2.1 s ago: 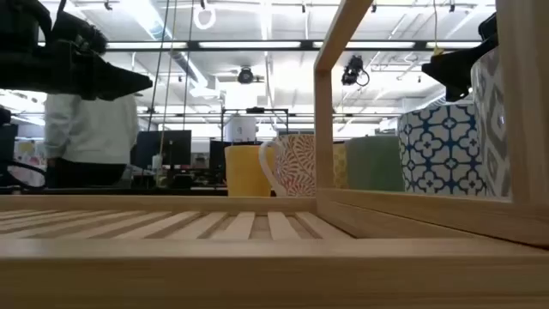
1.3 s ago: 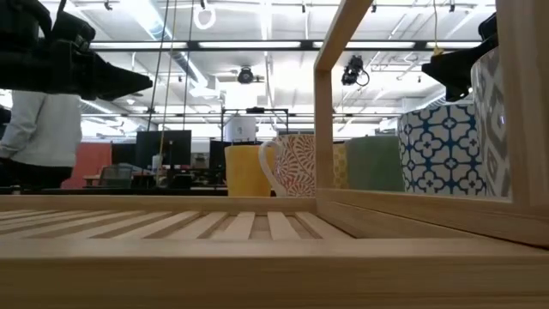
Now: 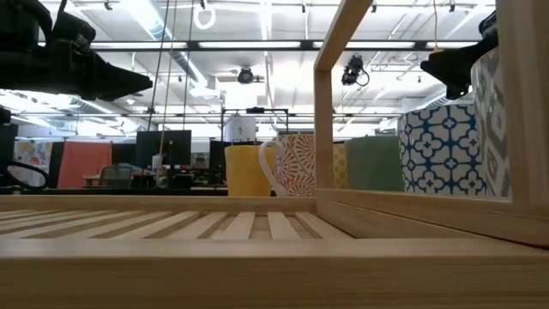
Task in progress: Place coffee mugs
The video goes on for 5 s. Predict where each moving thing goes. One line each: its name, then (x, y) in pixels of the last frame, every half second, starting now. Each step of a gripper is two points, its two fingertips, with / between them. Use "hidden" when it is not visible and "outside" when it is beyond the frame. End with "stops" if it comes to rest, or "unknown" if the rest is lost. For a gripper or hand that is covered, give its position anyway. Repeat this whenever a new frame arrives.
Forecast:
right gripper: (420, 64)/(423, 68) (420, 56)/(423, 59) (420, 55)/(423, 58) (424, 19)/(426, 22) (397, 1)/(401, 3) (352, 1)/(357, 4) (325, 24)/(330, 30) (323, 73)/(329, 77) (321, 122)/(328, 123) (351, 128)/(359, 133) (355, 138)/(364, 141)

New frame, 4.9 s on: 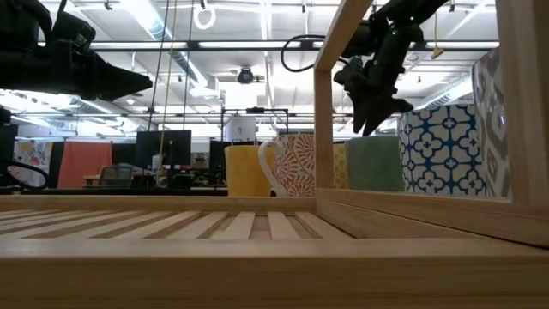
white mug with yellow pattern: (336, 168) (336, 168) (337, 167) (336, 154) (321, 94) (294, 12) hidden hidden hidden (180, 2) (199, 33)
right gripper: (356, 133)/(365, 136) (352, 156)/(364, 160) (353, 161)/(362, 164) (352, 150)/(357, 153) (334, 88)/(339, 91) (311, 7)/(317, 10) outside outside outside outside outside

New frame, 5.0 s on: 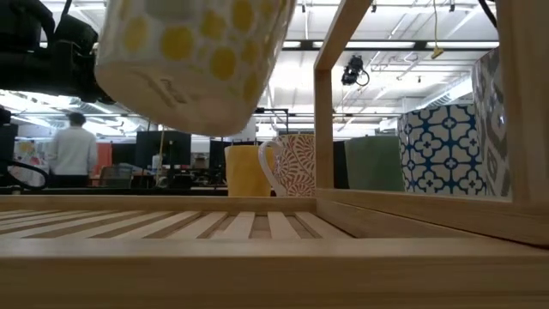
white mug with yellow pattern: (199, 33) (203, 39) (211, 83) (270, 104) (314, 100) (325, 100) stops

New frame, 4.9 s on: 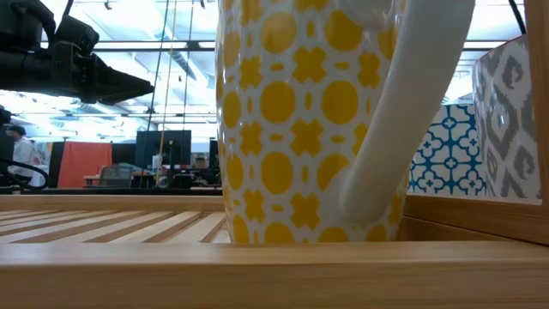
right gripper: outside outside (300, 86)/(312, 89) (300, 106)/(312, 110) (300, 126)/(312, 130) (301, 138)/(312, 141) (302, 146)/(311, 149) (304, 154)/(311, 157) (304, 154)/(310, 157) (284, 108)/(289, 110) (248, 19)/(253, 21)

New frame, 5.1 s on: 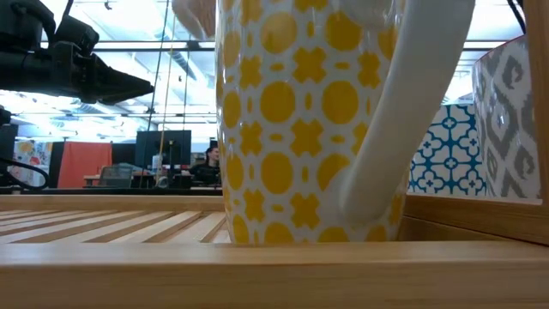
white mug with red pattern: (211, 7) hidden hidden hidden (195, 15) (222, 50) (225, 67) (220, 64) hidden hidden hidden
left gripper: (154, 89)/(150, 84) (154, 89)/(150, 84) (154, 89)/(150, 84) (154, 89)/(150, 84) (154, 89)/(150, 84) (153, 79)/(148, 71) (152, 62)/(146, 50) (151, 60)/(145, 49) (150, 58)/(143, 46) (150, 52)/(142, 37) (149, 39)/(139, 24)
right gripper: (240, 0)/(245, 2) outside outside outside outside (267, 27)/(273, 30) (269, 45)/(275, 49) (268, 53)/(274, 56) (278, 80)/(283, 83) (270, 116)/(275, 119) (270, 129)/(277, 132)

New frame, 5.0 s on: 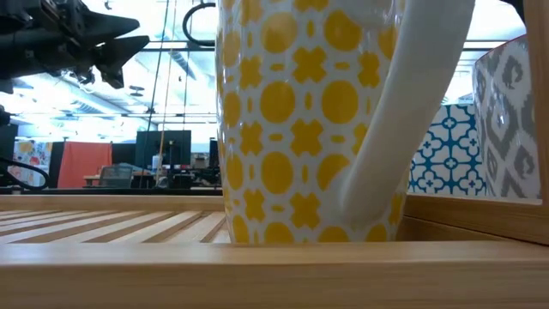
left gripper: (149, 39)/(139, 24) (165, 36)/(155, 19) (193, 45)/(185, 30) (228, 49)/(221, 37) (253, 55)/(249, 46) (256, 74)/(253, 64) (248, 99)/(250, 90) (242, 123)/(248, 116) (237, 131)/(245, 127) (229, 106)/(235, 103) (213, 65)/(219, 63)
right gripper: (270, 129)/(277, 132) (269, 125)/(280, 129) (270, 122)/(282, 126) (296, 98)/(308, 101) outside outside outside outside outside outside outside

